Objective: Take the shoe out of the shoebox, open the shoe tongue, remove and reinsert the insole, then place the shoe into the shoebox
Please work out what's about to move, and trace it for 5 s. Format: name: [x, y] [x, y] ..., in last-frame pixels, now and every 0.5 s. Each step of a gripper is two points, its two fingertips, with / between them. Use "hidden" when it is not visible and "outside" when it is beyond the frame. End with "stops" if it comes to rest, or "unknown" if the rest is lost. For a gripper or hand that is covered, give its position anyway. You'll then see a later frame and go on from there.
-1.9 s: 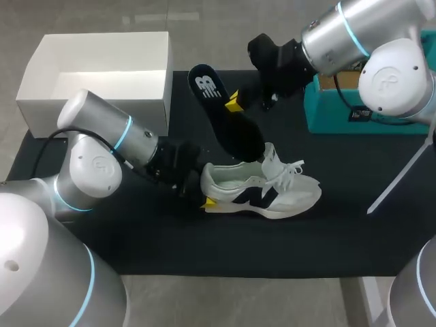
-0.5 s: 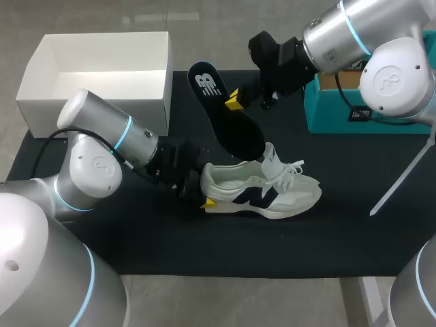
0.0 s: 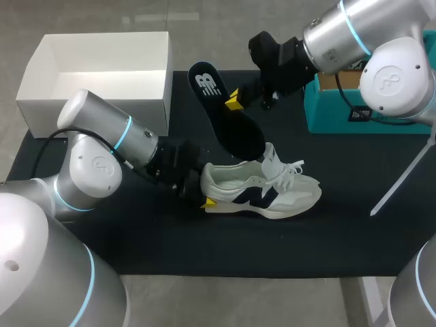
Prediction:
black insole: [228, 114] [228, 114] [228, 114] [226, 107] [224, 98] [223, 92] [223, 87] [223, 83] [223, 83] [234, 88] [246, 98]
robot's right gripper: [228, 107]/[229, 106] [228, 107]/[229, 106] [228, 107]/[229, 106] [228, 107]/[229, 106] [223, 89]/[223, 89] [228, 79]/[228, 78] [227, 74]/[227, 74] [227, 74]/[227, 74] [224, 73]/[224, 73] [238, 76]/[238, 76] [252, 93]/[252, 93]

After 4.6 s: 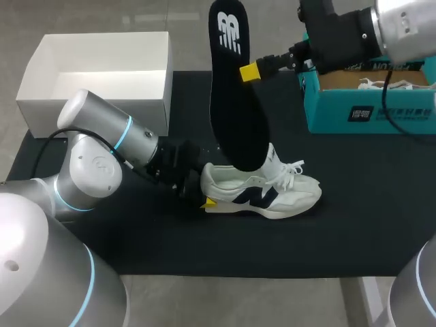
black insole: [237, 89] [249, 100] [260, 110] [280, 114] [302, 113] [306, 118] stops
robot's left gripper: [216, 183]/[215, 204] [216, 183]/[215, 204] [216, 183]/[215, 204] [216, 183]/[215, 204] [216, 183]/[215, 204] [216, 183]/[215, 204] [216, 181]/[214, 206] [211, 178]/[212, 203] [201, 172]/[203, 199] [196, 163]/[197, 189] [189, 159]/[190, 186]
robot's right gripper: [241, 76]/[242, 75] [256, 95]/[256, 95] [263, 101]/[263, 101] [289, 104]/[290, 104] [314, 99]/[314, 99] [317, 106]/[318, 106] stops

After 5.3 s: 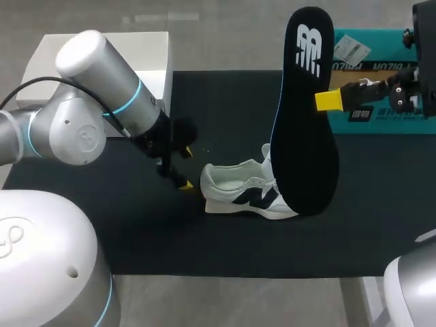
robot's left gripper: [188, 159]/[189, 186] [186, 161]/[186, 188] [192, 149]/[189, 178] [204, 137]/[201, 164] [212, 141]/[210, 168] stops

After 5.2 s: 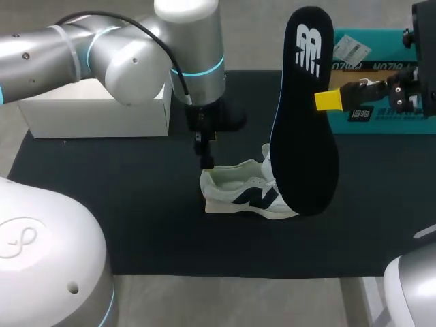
white sneaker: [259, 189] [259, 189] [259, 189] [259, 189] [259, 189] [259, 188] [256, 182] [252, 167] [248, 152] [249, 154] [243, 151]
robot's left gripper: [211, 142]/[210, 170] [215, 140]/[216, 168] [234, 140]/[237, 167] [247, 146]/[251, 172] [257, 158]/[260, 181] [256, 168]/[256, 172] [256, 170]/[256, 170] [259, 154]/[259, 154] [254, 135]/[254, 135] [254, 136]/[253, 136] [252, 138]/[251, 138]

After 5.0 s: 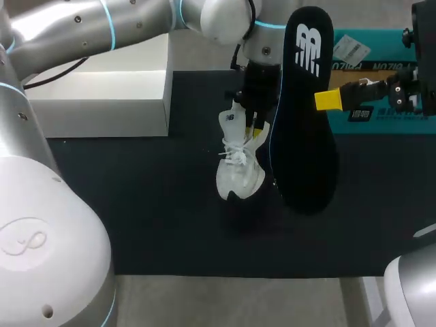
white sneaker: [243, 151] [244, 154] [243, 155] [242, 155] [241, 157] [241, 163] [244, 165] stops
robot's left gripper: [252, 138]/[251, 138] [251, 141]/[250, 141] [251, 145]/[250, 145] [248, 143]/[247, 142] [246, 144]/[245, 144] [250, 153]/[249, 153] [254, 155]/[253, 155] [272, 146]/[249, 141] [281, 125]/[246, 122] [280, 112]/[244, 111] [275, 109]/[240, 111]

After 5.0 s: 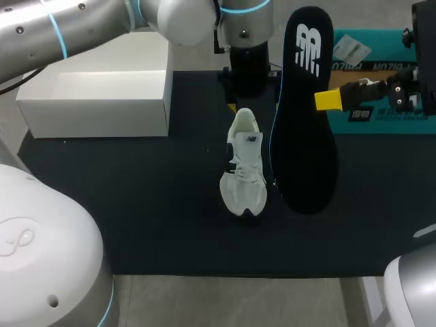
black insole: [305, 118] [305, 118] [305, 118] [314, 105] [326, 85] [334, 70] [336, 61] [333, 70] [318, 63] [311, 63] [307, 63]
robot's left gripper: [275, 109]/[239, 111] [284, 97]/[248, 103] [287, 55]/[255, 77] [280, 31]/[256, 63] [283, 29]/[270, 64] [280, 34]/[275, 71] [291, 34]/[285, 72] [295, 46]/[287, 82] [299, 49]/[292, 85] [303, 60]/[299, 79] [306, 70]/[305, 76]
robot's right gripper: [316, 105]/[317, 104] [316, 105]/[317, 104] [316, 105]/[317, 104] [325, 83]/[326, 83] [344, 67]/[344, 67] [348, 42]/[349, 43] [348, 38]/[348, 39] [347, 49]/[347, 50] [329, 42]/[329, 43] [314, 41]/[314, 41] [313, 44]/[313, 45]

